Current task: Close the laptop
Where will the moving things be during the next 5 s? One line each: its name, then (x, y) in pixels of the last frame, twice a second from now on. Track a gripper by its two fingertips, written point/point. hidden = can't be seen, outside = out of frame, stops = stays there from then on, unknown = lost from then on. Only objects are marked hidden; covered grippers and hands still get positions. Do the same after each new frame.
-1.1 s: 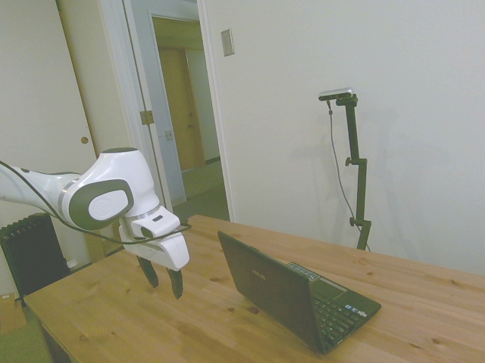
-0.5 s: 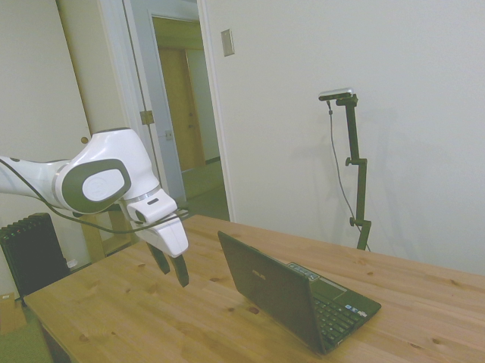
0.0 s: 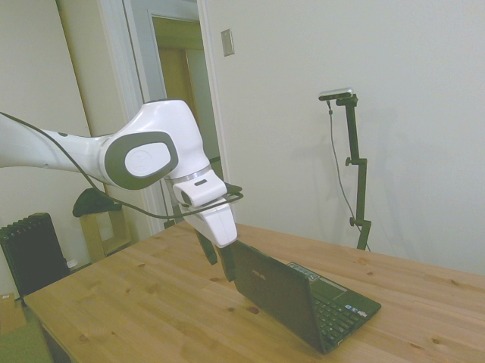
black laptop: (296, 295) (296, 295) (296, 295) (296, 295) (297, 294) (299, 291) (301, 289) (304, 288) (307, 290) stops
gripper: (228, 277)/(211, 261) (245, 275)/(227, 260) (249, 271)/(233, 258) (248, 263)/(238, 256) (249, 253)/(248, 253) (271, 260)/(271, 260) (297, 266)/(297, 266) (318, 273)/(318, 273) (337, 288)/(337, 288) (363, 311)/(363, 311) (340, 256)/(340, 256)

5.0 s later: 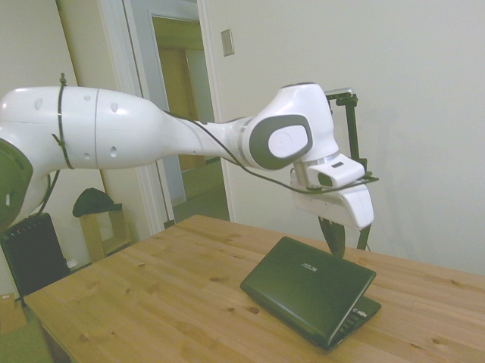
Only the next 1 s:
black laptop: (309, 293) (310, 295) (311, 302)
gripper: (340, 256)/(340, 256) (342, 264)/(342, 264) (355, 296)/(355, 296)

